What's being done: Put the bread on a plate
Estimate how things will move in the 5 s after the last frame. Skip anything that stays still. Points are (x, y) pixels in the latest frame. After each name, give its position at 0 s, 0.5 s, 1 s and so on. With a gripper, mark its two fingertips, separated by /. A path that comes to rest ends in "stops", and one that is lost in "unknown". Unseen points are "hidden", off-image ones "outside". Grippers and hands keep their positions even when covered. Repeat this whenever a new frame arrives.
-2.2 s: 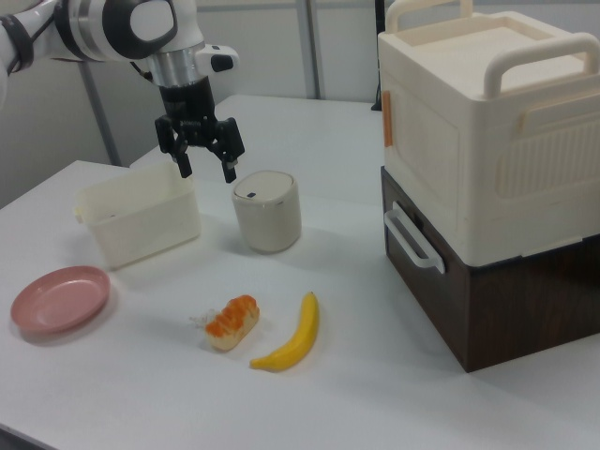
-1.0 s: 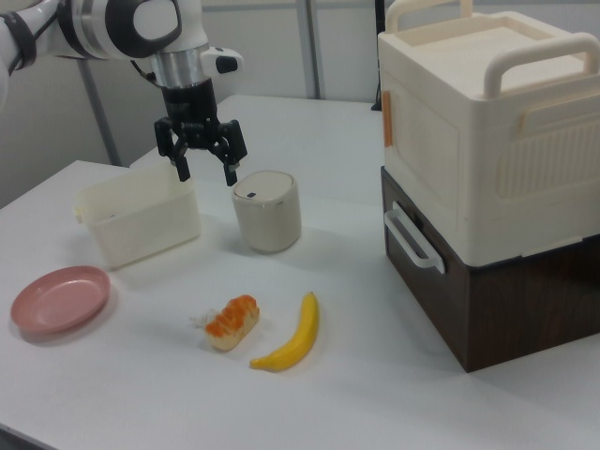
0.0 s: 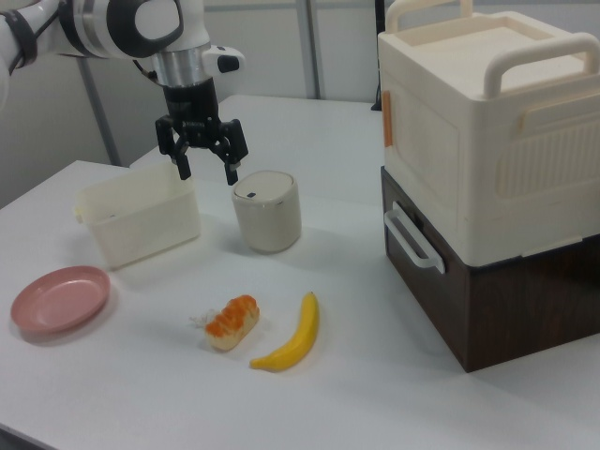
orange-topped bread roll: (232, 323) (232, 323) (232, 323) (232, 323) (232, 323) (232, 323) (233, 323) (233, 324) (234, 326) (227, 307) (218, 287)
gripper: (233, 184)/(190, 180) (233, 184)/(190, 180) (233, 189)/(190, 185) (245, 245)/(204, 238) (245, 274)/(205, 266) (252, 305)/(212, 296) (262, 332)/(223, 321) (259, 333)/(222, 322) (246, 338)/(229, 333) (246, 337)/(229, 332) (230, 299)/(214, 295)

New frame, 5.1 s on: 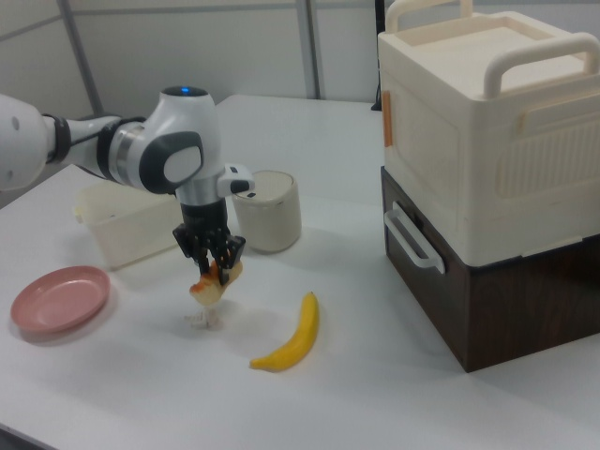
orange-topped bread roll: (216, 280) (192, 273) (145, 263) (100, 260) (87, 278) (73, 295) stops
gripper: (226, 284)/(209, 280) (216, 279)/(199, 275) (150, 259)/(133, 257) (98, 256)/(79, 255) (66, 276)/(46, 275) (70, 281)/(38, 279) (78, 270)/(35, 267) (143, 219)/(103, 213) (198, 197)/(162, 191) (220, 178)/(184, 170) (217, 173)/(181, 166)

